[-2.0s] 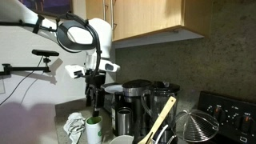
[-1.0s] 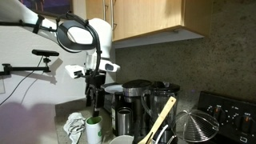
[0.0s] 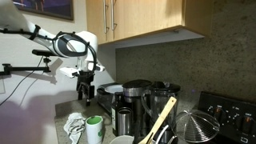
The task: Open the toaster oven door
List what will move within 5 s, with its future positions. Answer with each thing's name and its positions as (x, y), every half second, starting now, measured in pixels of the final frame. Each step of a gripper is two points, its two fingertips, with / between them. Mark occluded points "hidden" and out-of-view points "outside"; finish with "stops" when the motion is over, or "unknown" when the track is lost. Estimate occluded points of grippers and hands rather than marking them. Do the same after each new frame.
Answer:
toaster oven glass door: (104, 101) (104, 101) (104, 101) (104, 101) (104, 101) (104, 101) (104, 101) (104, 101) (103, 101) (102, 102) (100, 104)
gripper: (88, 106)/(81, 100) (95, 103)/(86, 98) (101, 99)/(90, 97) (101, 92)/(90, 92) (100, 89)/(90, 91) (101, 92)/(91, 94) (102, 94)/(92, 96) (100, 95)/(90, 97) (97, 98)/(86, 98) (94, 100)/(84, 100) (93, 102)/(83, 101)

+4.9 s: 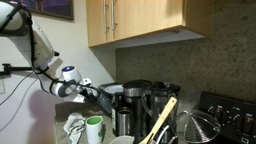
toaster oven glass door: (100, 103) (99, 104) (98, 105) (97, 106) (96, 108) (96, 109) stops
gripper: (93, 102)/(83, 101) (92, 103)/(83, 102) (92, 104)/(83, 102) (91, 105)/(82, 104) (90, 107)/(82, 105) (89, 109)/(81, 107) (88, 110)/(81, 108) (88, 111)/(81, 108) (89, 108)/(82, 106) (90, 106)/(83, 104) (92, 102)/(85, 101)

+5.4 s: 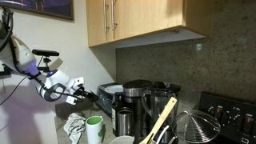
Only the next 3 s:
gripper: (95, 99)/(88, 97) (97, 95)/(91, 93) (99, 93)/(93, 91) (100, 94)/(93, 92) (101, 99)/(95, 96) (99, 101)/(91, 98) (95, 98)/(86, 95)

